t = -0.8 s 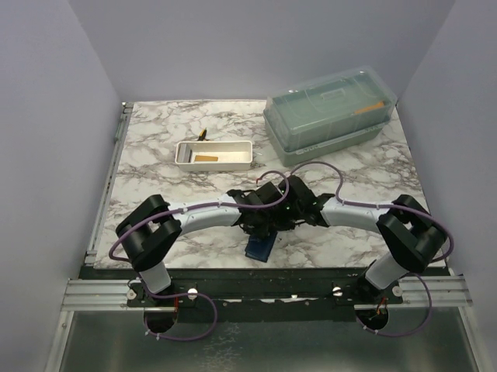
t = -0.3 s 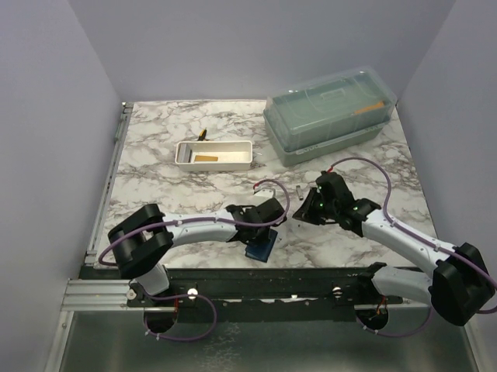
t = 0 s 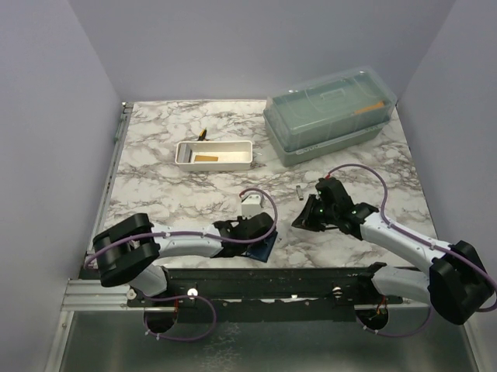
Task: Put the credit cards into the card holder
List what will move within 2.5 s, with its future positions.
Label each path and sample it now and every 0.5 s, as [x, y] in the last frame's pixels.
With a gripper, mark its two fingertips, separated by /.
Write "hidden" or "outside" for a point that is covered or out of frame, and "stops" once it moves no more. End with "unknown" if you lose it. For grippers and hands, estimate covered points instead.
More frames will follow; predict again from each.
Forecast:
dark blue card holder: [262, 245] [264, 241] [254, 254] [255, 252] [269, 233] [338, 198]
robot's left gripper: [261, 239]/[261, 239] [261, 239]/[261, 239] [255, 244]/[271, 243] [242, 201]/[263, 202] [235, 203]/[257, 205] [235, 202]/[257, 205]
robot's right gripper: [293, 224]/[294, 224] [290, 222]/[291, 223] [285, 224]/[293, 227] [262, 255]/[273, 258] [268, 240]/[268, 240] [360, 181]/[360, 181]

